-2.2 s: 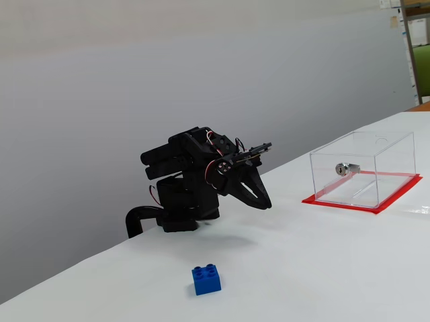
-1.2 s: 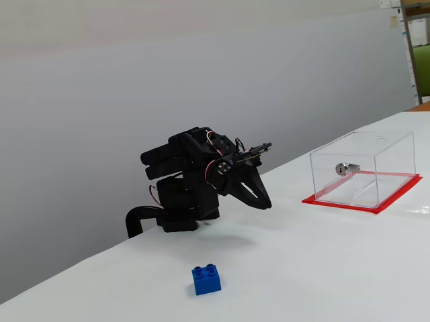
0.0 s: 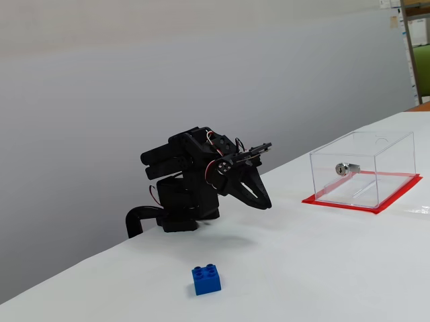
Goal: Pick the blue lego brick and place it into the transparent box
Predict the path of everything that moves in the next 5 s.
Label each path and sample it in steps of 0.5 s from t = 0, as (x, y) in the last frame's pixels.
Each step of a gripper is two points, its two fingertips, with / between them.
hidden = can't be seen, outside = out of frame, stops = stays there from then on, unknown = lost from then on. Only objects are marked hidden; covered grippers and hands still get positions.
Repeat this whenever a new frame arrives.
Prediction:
black robot gripper: (265, 208)/(270, 206) (265, 208)/(270, 206) (265, 208)/(270, 206) (265, 208)/(270, 206) (265, 208)/(270, 206) (265, 208)/(270, 206) (263, 209)/(268, 207) (253, 218)/(259, 217) (243, 229)/(248, 228) (229, 201)/(235, 200) (205, 198)/(210, 196)

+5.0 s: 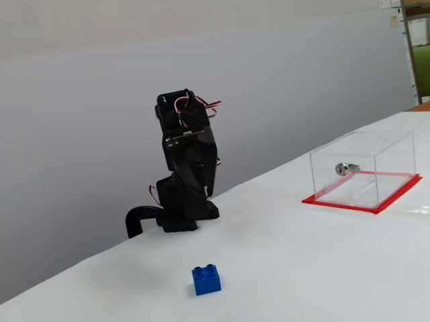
blue lego brick: (206, 279) (206, 279) (206, 279) (206, 279) (206, 279) (206, 279) (206, 279) (209, 279) (211, 279) (217, 261) (230, 217)
black robot gripper: (205, 198)/(210, 196) (190, 215)/(196, 213) (181, 232)/(199, 229) (173, 249)/(206, 243) (165, 266)/(214, 258) (170, 276)/(217, 268) (174, 286)/(220, 277) (188, 287)/(221, 279) (195, 287)/(222, 279) (200, 271)/(228, 263) (213, 231)/(243, 222)

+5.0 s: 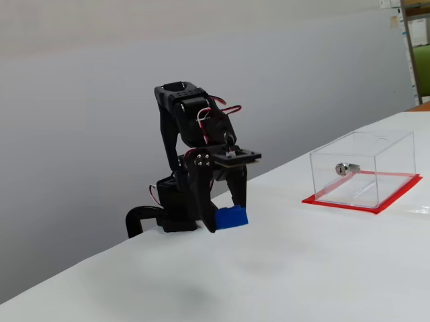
blue lego brick: (230, 217) (246, 151) (272, 104) (306, 84) (322, 82) (337, 84) (349, 93) (353, 99) (358, 130) (366, 182) (366, 182)
black robot gripper: (213, 231)/(243, 222) (230, 165)/(258, 160) (261, 117)/(282, 113) (304, 96)/(311, 93) (325, 92)/(322, 90) (341, 92)/(333, 93) (354, 101)/(344, 102) (357, 107)/(347, 107) (358, 106)/(348, 107) (359, 106)/(348, 107) (352, 105)/(347, 106)

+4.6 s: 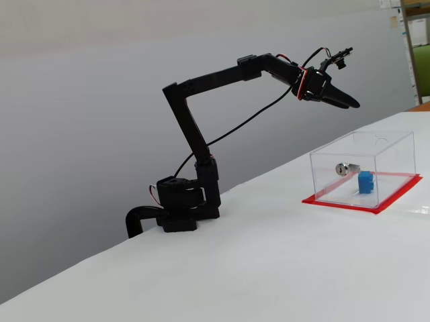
black robot gripper: (359, 106)/(348, 107) (351, 105)/(347, 105) (341, 70)/(339, 70) (300, 85)/(300, 84) (282, 135)/(283, 134) (278, 178)/(280, 176) (273, 193)/(276, 192) (268, 206)/(272, 204) stops

